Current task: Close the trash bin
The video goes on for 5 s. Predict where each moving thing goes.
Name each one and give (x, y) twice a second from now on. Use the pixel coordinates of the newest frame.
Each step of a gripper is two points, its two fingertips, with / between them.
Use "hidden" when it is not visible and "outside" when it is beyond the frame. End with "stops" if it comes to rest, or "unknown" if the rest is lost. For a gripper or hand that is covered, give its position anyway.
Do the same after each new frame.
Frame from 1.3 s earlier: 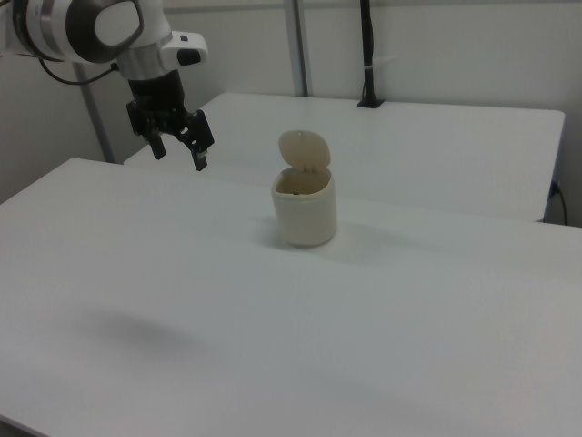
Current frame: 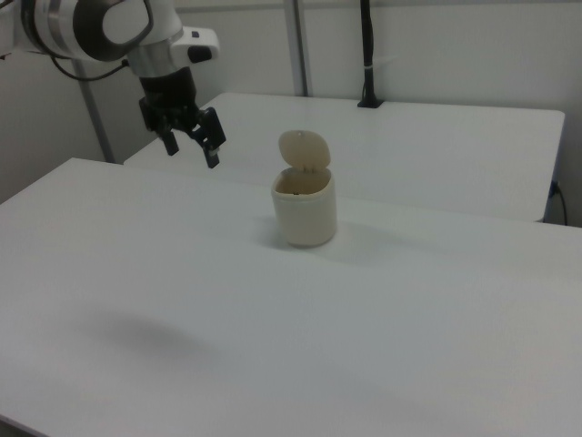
cream trash bin lid: (305, 150) (305, 150) (305, 150) (305, 150) (305, 150) (305, 150) (305, 150) (305, 150) (304, 155) (303, 162) (302, 168)
gripper: (213, 166)/(176, 155) (244, 140)/(217, 124) (273, 110)/(271, 103) (299, 102)/(299, 101) (308, 110)/(308, 110) (310, 121)/(310, 120) (307, 124)/(307, 124) (306, 130)/(306, 129) (305, 130)/(305, 129) (303, 147)/(303, 147) (301, 165)/(301, 165)

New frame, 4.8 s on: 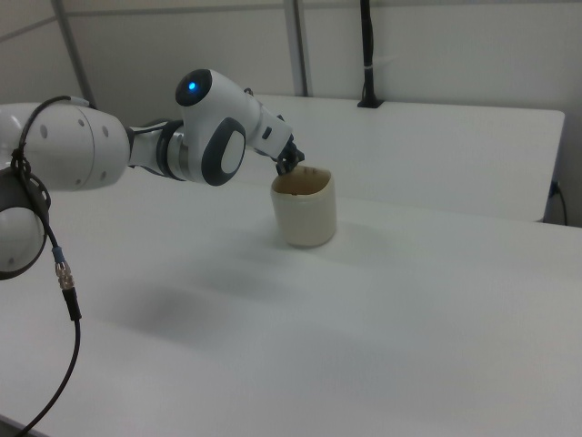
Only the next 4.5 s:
cream trash bin lid: (302, 167) (302, 173) (301, 179) stops
gripper: (301, 159)/(301, 159) (299, 182)/(298, 181) (301, 186)/(301, 186) (300, 188)/(300, 188) (277, 167)/(277, 166) (239, 167)/(236, 150) (195, 167)/(188, 141) (181, 169)/(163, 149) (206, 164)/(170, 155) (211, 166)/(173, 157)

